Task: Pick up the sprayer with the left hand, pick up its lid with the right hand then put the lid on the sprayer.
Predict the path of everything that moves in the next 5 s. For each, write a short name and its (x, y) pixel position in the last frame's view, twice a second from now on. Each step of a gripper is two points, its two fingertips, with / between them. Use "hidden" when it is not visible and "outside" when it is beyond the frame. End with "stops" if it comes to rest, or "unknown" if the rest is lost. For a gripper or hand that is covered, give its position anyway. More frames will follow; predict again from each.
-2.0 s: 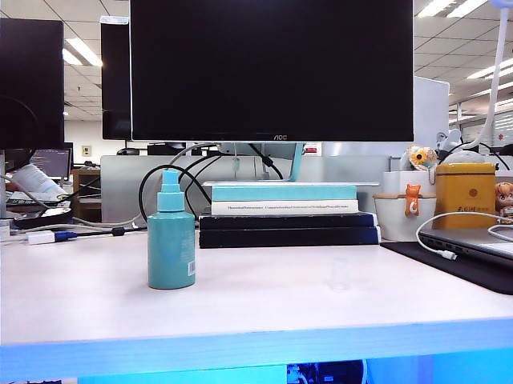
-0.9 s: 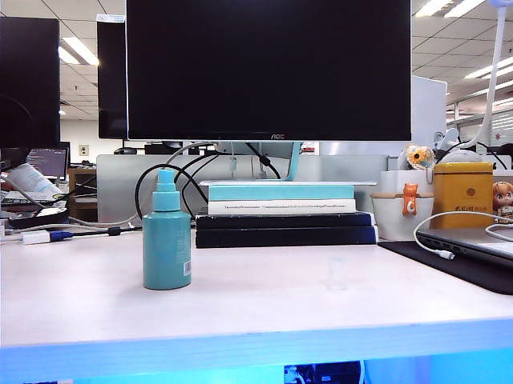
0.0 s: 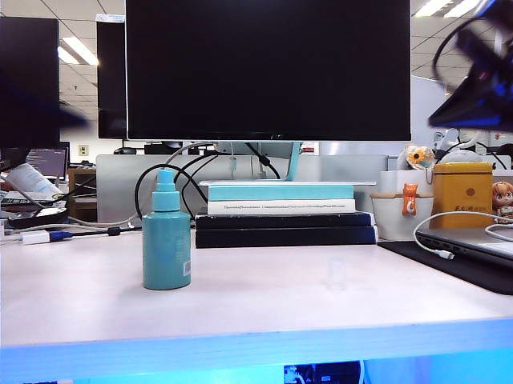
teal spray bottle: (167, 234) (167, 234) (167, 234) (168, 234) (170, 234) (170, 234) (171, 234) (171, 234) (172, 235) (175, 237) (190, 235)
clear plastic lid: (337, 274) (337, 274) (337, 274) (337, 274) (337, 274) (336, 274) (334, 274) (331, 273) (302, 192) (254, 140) (234, 131)
robot's left gripper: (61, 114)/(80, 107) (140, 194)/(165, 205) (159, 217)/(178, 227) (172, 232)/(183, 238) (182, 233)/(192, 236) (183, 234)/(193, 236) (183, 235)/(193, 237) (183, 239)/(192, 242) (183, 241)/(192, 244) (189, 242)/(193, 243) (206, 241)/(206, 240)
robot's right gripper: (437, 117)/(437, 117) (384, 164)/(414, 185) (372, 203)/(400, 222) (342, 240)/(370, 251) (340, 254)/(369, 263) (335, 268)/(360, 277) (319, 270)/(339, 278) (313, 276)/(319, 278) (289, 204)/(295, 208) (236, 137)/(241, 144) (216, 125)/(221, 133)

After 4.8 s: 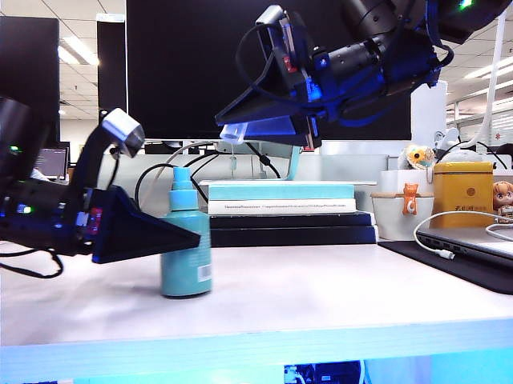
teal spray bottle: (184, 237) (200, 232) (217, 228) (222, 235) stops
clear plastic lid: (235, 129) (233, 135) (228, 141) (224, 150) (225, 156) (226, 157) (225, 157) (226, 165) (227, 170) stops
robot's left gripper: (199, 242)/(200, 242) (219, 234)/(216, 230) (234, 237)/(230, 232) (241, 239)/(238, 234) (240, 244)/(238, 242) (241, 244)/(238, 241) (241, 244)/(238, 241) (243, 243)/(241, 238) stops
robot's right gripper: (217, 120)/(222, 128) (213, 129)/(218, 137) (208, 135)/(213, 142) (202, 145)/(206, 152) (204, 151)/(209, 158) (207, 156)/(212, 162) (208, 158)/(213, 164) (208, 170)/(213, 175) (209, 171)/(214, 176) (214, 176)/(218, 180) (216, 178)/(221, 181)

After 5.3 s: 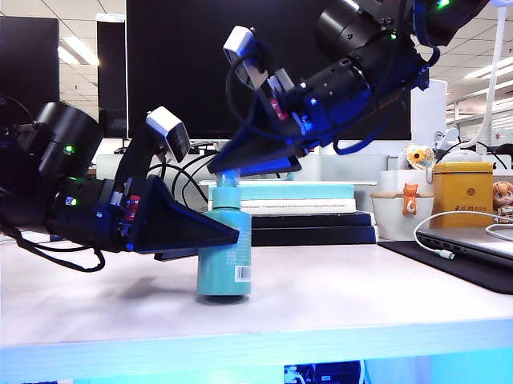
teal spray bottle: (225, 235) (226, 235) (225, 235) (228, 235) (223, 234) (211, 232) (206, 231) stops
clear plastic lid: (228, 172) (230, 174) (229, 176) (230, 177) (224, 178) (211, 177) (206, 177) stops
robot's left gripper: (243, 242)/(240, 235) (244, 240)/(240, 233) (244, 240)/(241, 234) (243, 244)/(241, 242) (241, 245)/(243, 247) (219, 244)/(222, 246) (207, 268)/(213, 271) (204, 252)/(215, 253) (176, 193)/(193, 194) (50, 135)/(82, 131) outside/(29, 80)
robot's right gripper: (217, 179)/(222, 182) (218, 182)/(224, 187) (217, 188)/(230, 196) (210, 182)/(234, 199) (200, 164)/(223, 188) (213, 168)/(244, 192) (214, 167)/(245, 191) (255, 156)/(287, 180) (283, 118)/(317, 139) (350, 36)/(369, 44) outside

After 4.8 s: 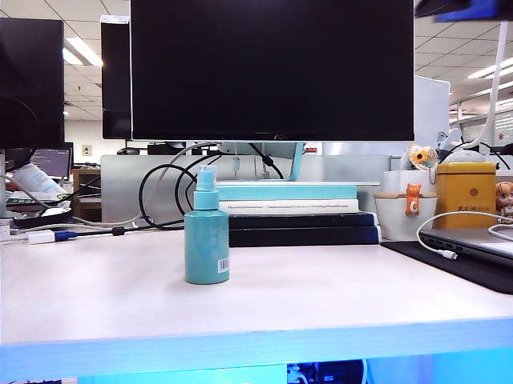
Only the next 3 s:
robot's left gripper: (3, 99)/(47, 96) outside outside outside outside outside outside
robot's right gripper: (414, 12)/(431, 17) (504, 33)/outside outside outside outside outside outside

